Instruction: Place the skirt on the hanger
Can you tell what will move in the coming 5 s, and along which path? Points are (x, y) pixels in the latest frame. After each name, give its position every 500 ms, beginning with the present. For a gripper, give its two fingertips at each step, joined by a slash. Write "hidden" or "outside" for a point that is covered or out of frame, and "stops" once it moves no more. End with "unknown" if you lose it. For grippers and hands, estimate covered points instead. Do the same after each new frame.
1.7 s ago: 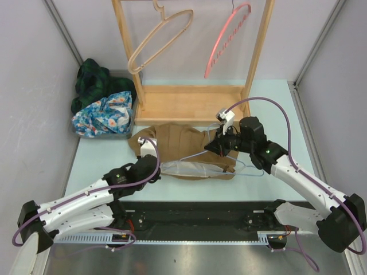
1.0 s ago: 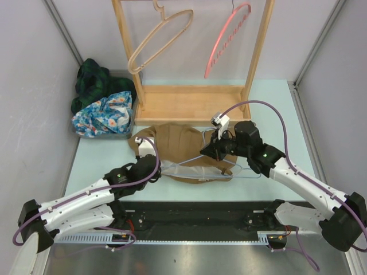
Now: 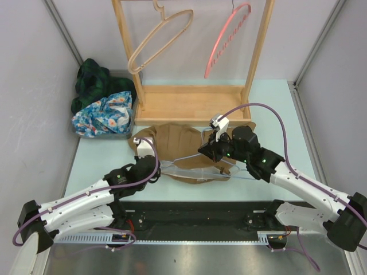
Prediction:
light blue wire hanger: (208, 162) (207, 162) (207, 163) (207, 163) (208, 162) (208, 162) (208, 162) (206, 162) (204, 163) (203, 164) (204, 168)

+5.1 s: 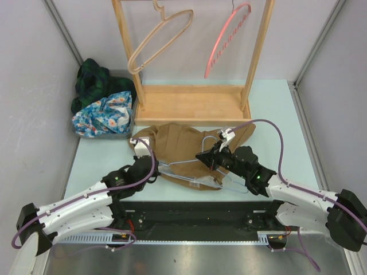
light blue wire hanger: (205, 170) (204, 167) (201, 164) (197, 165) (197, 166) (197, 164) (197, 163) (197, 162) (197, 161) stops
robot's left gripper: (157, 161)/(157, 161) (157, 160)/(157, 160) (156, 155)/(156, 155) (163, 155)/(163, 155) (145, 156)/(152, 154) (138, 171)/(146, 167) (139, 171)/(148, 164) (138, 168)/(148, 160) (139, 162)/(148, 154) (145, 161)/(152, 156) (147, 160)/(152, 156)
robot's right gripper: (197, 154)/(197, 154) (196, 151)/(197, 151) (190, 146)/(190, 146) (187, 151)/(187, 151) (185, 151)/(186, 150) (189, 146)/(189, 146) (189, 145)/(189, 145) (189, 145)/(189, 145) stops

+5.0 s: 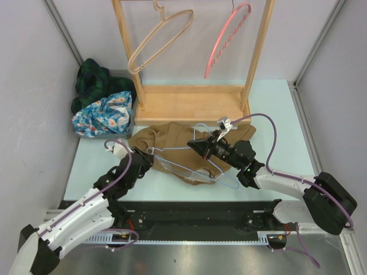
light blue wire hanger: (196, 160) (195, 160) (192, 163) (185, 162) (185, 162) (185, 161) (185, 160) (184, 160) (183, 159) (179, 160) (176, 159)
robot's left gripper: (147, 159)/(152, 155) (151, 158)/(151, 158) (149, 158)/(149, 158) (146, 159)/(146, 159) (141, 160)/(141, 160) (138, 157)/(141, 156) (139, 159)/(142, 157) (139, 158)/(142, 157) (144, 159)/(147, 158) (147, 160)/(149, 160) (150, 159)/(150, 159)
robot's right gripper: (188, 142)/(188, 142) (188, 143)/(188, 143) (185, 146)/(185, 146) (175, 146)/(175, 146) (174, 146)/(174, 146) (174, 147)/(174, 146) (174, 146)/(174, 145) (173, 145)/(173, 145) (172, 144)/(172, 144) (168, 145)/(168, 145) (164, 144)/(164, 144)

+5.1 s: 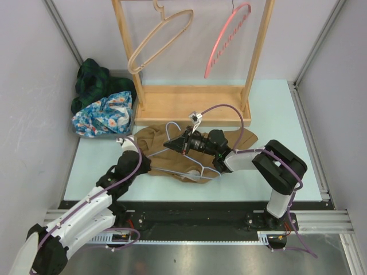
brown skirt: (190, 152) (191, 154) (192, 152) (189, 145) (194, 142) (202, 150) (204, 160) (199, 158) (194, 156) (172, 134) (168, 108)
light blue wire hanger: (176, 159) (174, 160) (177, 156) (190, 134) (207, 116) (216, 113) (207, 119) (191, 116) (175, 113) (166, 78) (167, 45)
robot's left gripper: (150, 160)/(150, 160) (159, 156)/(159, 156) (141, 147)/(155, 147) (137, 120)/(154, 124) (151, 97)/(168, 107) (167, 96)/(179, 114) (186, 127)/(186, 135) (178, 131)/(178, 131) (160, 129)/(160, 129) (128, 111)/(128, 111) (157, 64)/(157, 64)
robot's right gripper: (164, 144)/(164, 144) (161, 146)/(161, 146) (164, 143)/(164, 143) (172, 122)/(172, 122) (195, 92)/(195, 92) (204, 103)/(204, 103) (201, 115)/(201, 115) (195, 109)/(195, 107) (200, 95)/(207, 82) (217, 76)/(229, 71) (230, 85)/(243, 80)

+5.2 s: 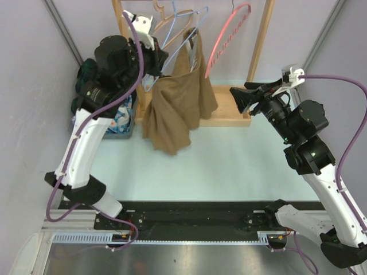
brown skirt: (180, 97) (204, 90) (200, 96) (199, 100) stops
light blue wire hanger: (174, 38) (196, 30) (202, 31) (197, 39) stops
robot's left gripper: (166, 52)/(166, 52) (189, 40)/(189, 40) (196, 43)/(196, 43) (185, 55)/(197, 57) (136, 40)/(161, 42) (124, 102)/(144, 110) (115, 125)/(135, 118) (102, 128)/(117, 117) (107, 121)/(119, 113) (114, 124)/(114, 124) (102, 110)/(102, 110)
robot's right gripper: (232, 87)/(245, 83) (230, 96)/(242, 92) (224, 105)/(235, 101) (222, 106)/(235, 102) (218, 103)/(237, 99) (209, 133)/(201, 117) (217, 161)/(202, 140) (202, 146)/(200, 127) (197, 144)/(200, 125) (196, 140)/(201, 122) (195, 130)/(205, 114)

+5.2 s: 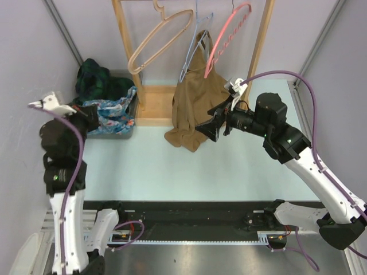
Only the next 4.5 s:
blue floral garment: (107, 114) (123, 152) (145, 153) (142, 147) (142, 145) (140, 140) (141, 141) (143, 141) (142, 143) (139, 142)
robot's left gripper: (95, 104)/(95, 104) (115, 103)/(115, 103) (131, 108)/(131, 108) (134, 104)/(134, 104) (131, 98)/(131, 98) (128, 95)/(128, 95) stops
robot's right gripper: (195, 127)/(207, 112) (195, 124)/(210, 112) (178, 173)/(189, 155) (170, 169)/(180, 154) (171, 163)/(183, 146) (169, 168)/(179, 151) (169, 162)/(171, 159) (175, 153)/(175, 152) (168, 164)/(176, 151) (166, 166)/(172, 158)

